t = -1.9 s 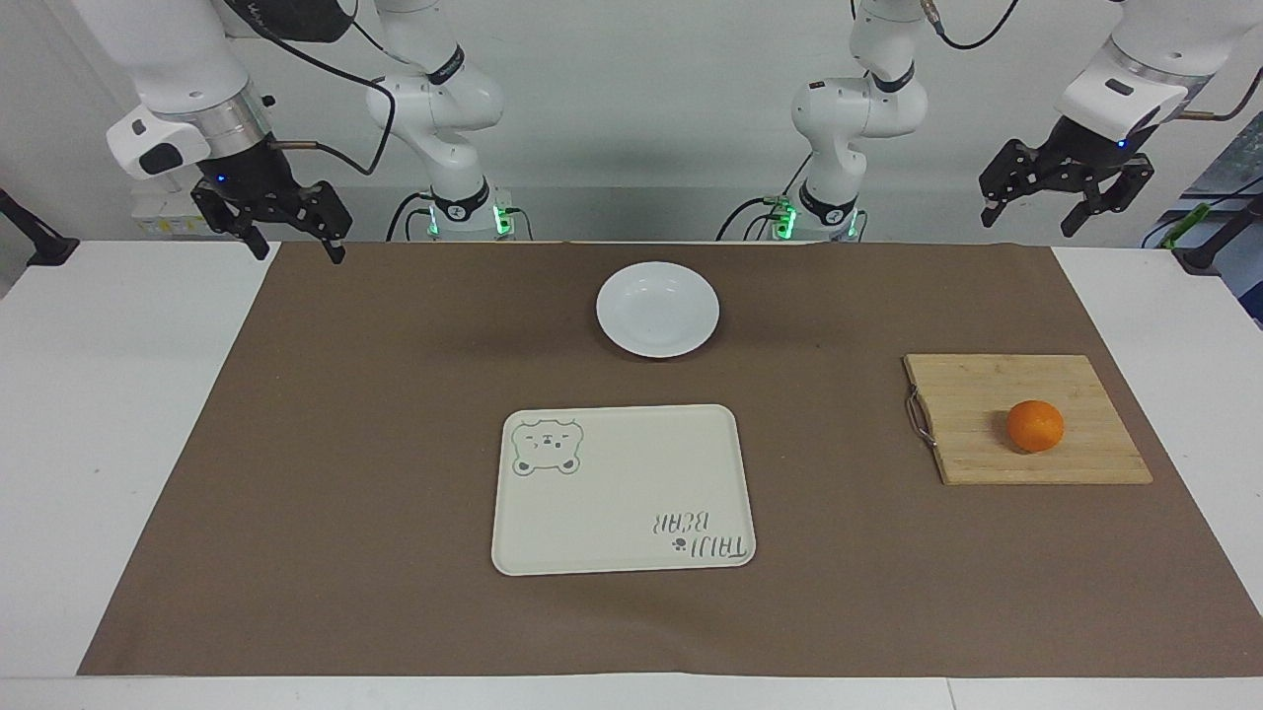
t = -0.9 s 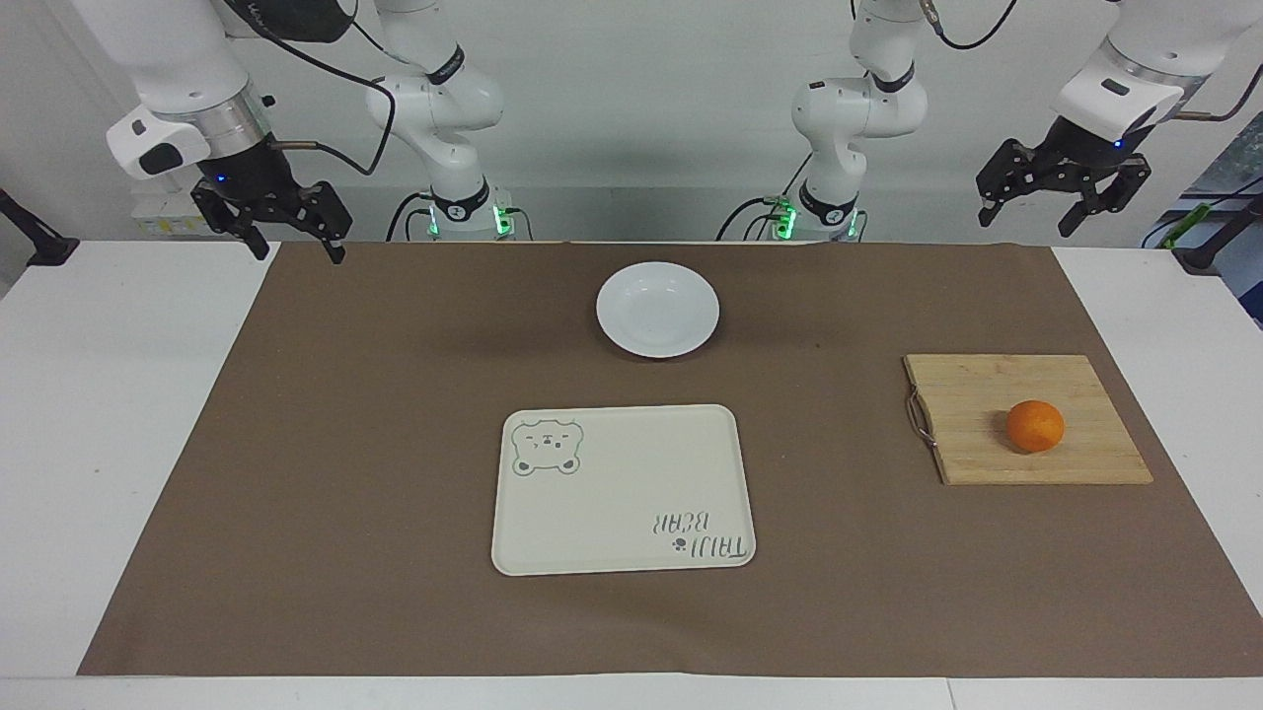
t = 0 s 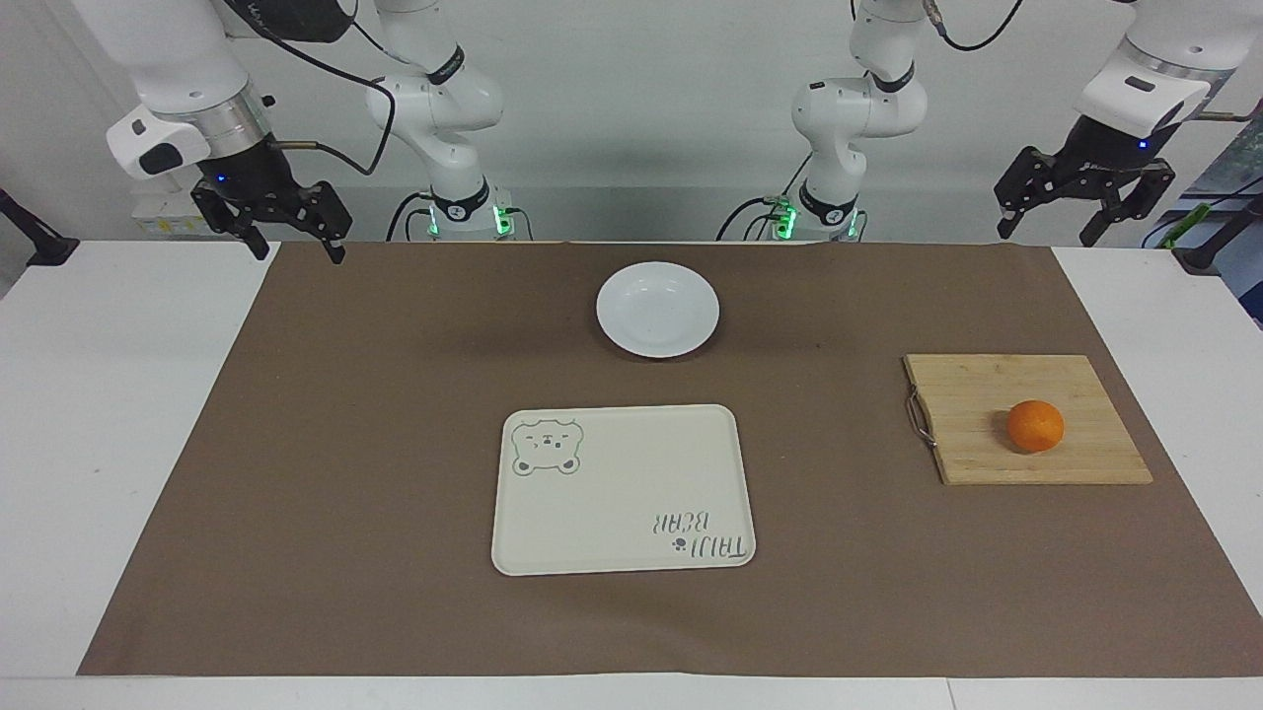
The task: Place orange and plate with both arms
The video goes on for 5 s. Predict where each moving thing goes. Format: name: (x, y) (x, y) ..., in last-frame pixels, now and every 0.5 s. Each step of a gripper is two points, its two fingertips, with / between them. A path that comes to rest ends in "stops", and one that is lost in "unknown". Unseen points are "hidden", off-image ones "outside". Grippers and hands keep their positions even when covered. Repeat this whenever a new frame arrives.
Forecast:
orange: (1036, 426) (1036, 426) (1036, 426) (1036, 426) (1036, 426) (1036, 426) (1036, 426) (1036, 426) (1039, 419) (977, 373) (832, 346)
robot's left gripper: (1009, 234)/(1086, 241) (1030, 284)/(1106, 289) (1033, 331)/(1106, 336) (1051, 371)/(1124, 376) (1057, 392)/(1126, 401) (1042, 427)/(1106, 442) (1027, 428)/(1087, 446) (1011, 427)/(1068, 444) (1019, 423)/(1066, 437) (953, 371)/(1002, 386) (808, 347)/(854, 357)

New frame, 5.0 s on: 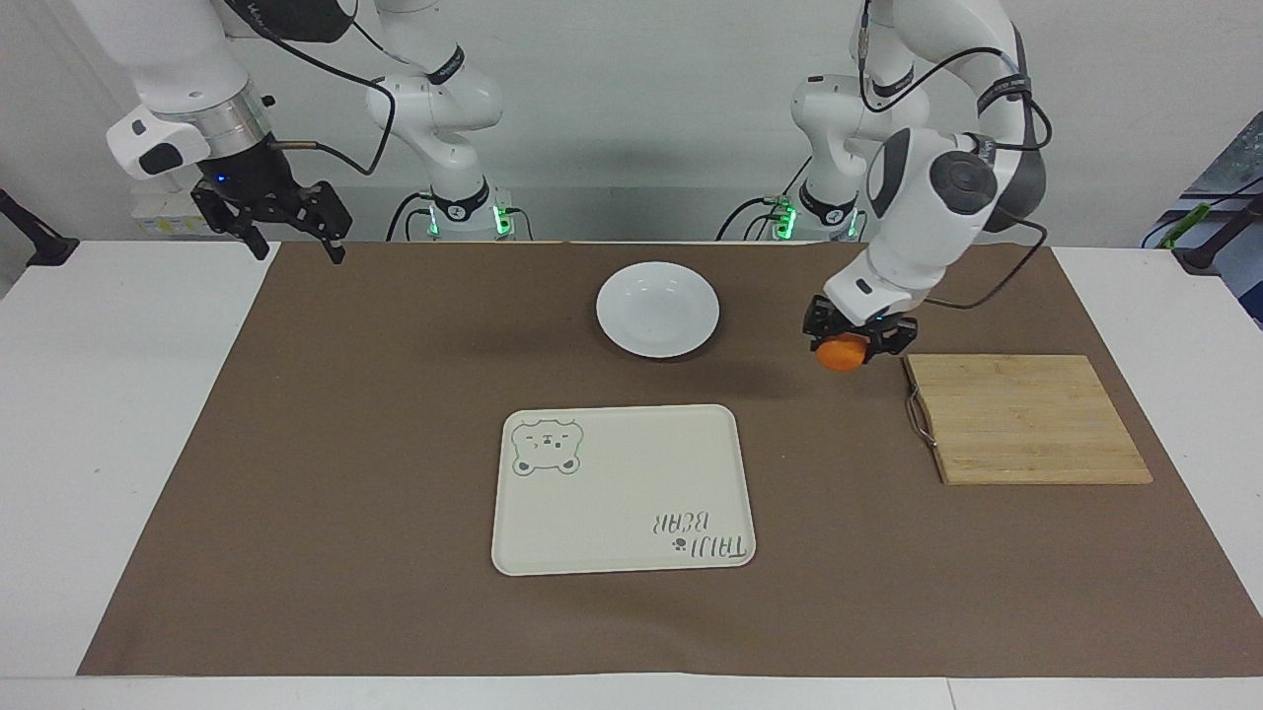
orange: (843, 349) (696, 302) (659, 298) (655, 302) (652, 292) (661, 284) (662, 284) (659, 282) (655, 282) (655, 281) (665, 281)
robot's left gripper: (819, 350)/(865, 361) (676, 304)/(717, 314) (636, 302)/(674, 311) (630, 303)/(673, 313) (635, 312)/(685, 323) (721, 335)/(781, 347) (843, 319)/(912, 333) (928, 274)/(1000, 289) (941, 262)/(1013, 274) (945, 252)/(1018, 264) (945, 252)/(1018, 264)
robot's right gripper: (266, 254)/(337, 258) (256, 253)/(325, 258) (277, 260)/(346, 264) (337, 293)/(400, 293) (450, 307)/(503, 296) (523, 312)/(566, 292) (555, 317)/(595, 297) (584, 319)/(614, 303) (599, 316)/(622, 304) (611, 309)/(623, 303) (621, 305)/(625, 303)

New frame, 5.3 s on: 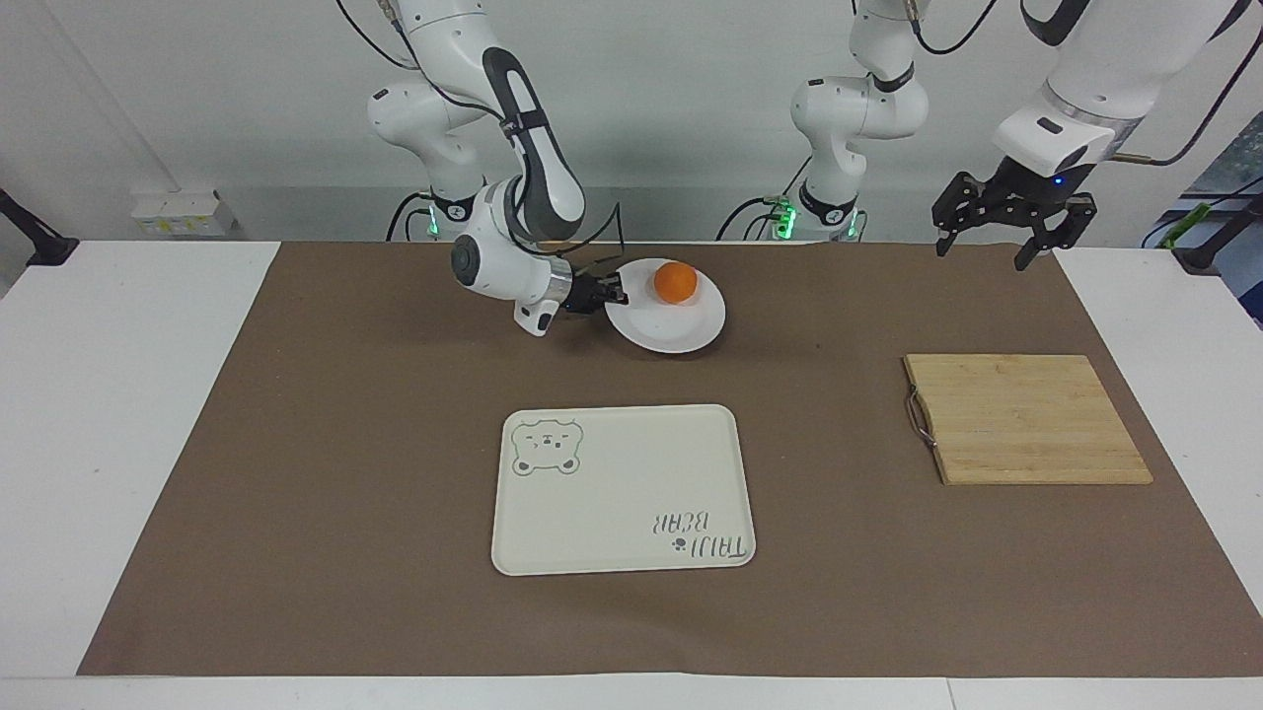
orange: (675, 282) (677, 316) (667, 326) (615, 356) (636, 432) (655, 471) stops
white plate: (665, 306) (657, 306) (645, 328) (616, 386) (620, 449) (620, 484) stops
robot's right gripper: (621, 302)/(625, 301) (614, 302)/(617, 301) (602, 319)/(604, 317) (575, 371)/(577, 370) (580, 433)/(583, 432) (578, 461)/(582, 461) (536, 459)/(567, 457) (485, 455)/(531, 449) (389, 441)/(444, 436) (325, 402)/(390, 397) (273, 338)/(344, 335)

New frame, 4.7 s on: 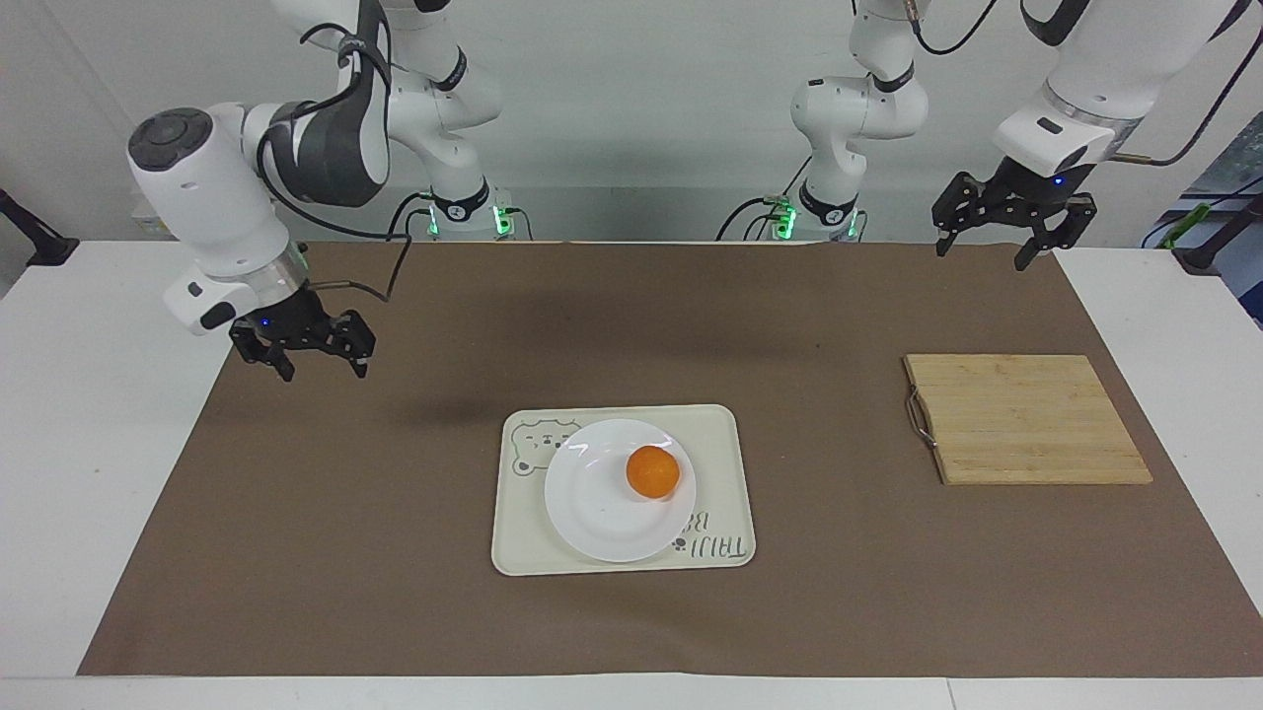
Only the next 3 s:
robot's right gripper: (296, 377)/(362, 374) (258, 324)/(330, 322) (248, 300)/(321, 300) (244, 261)/(320, 261) (251, 260)/(326, 260) (263, 253)/(337, 251) (264, 249)/(338, 246)

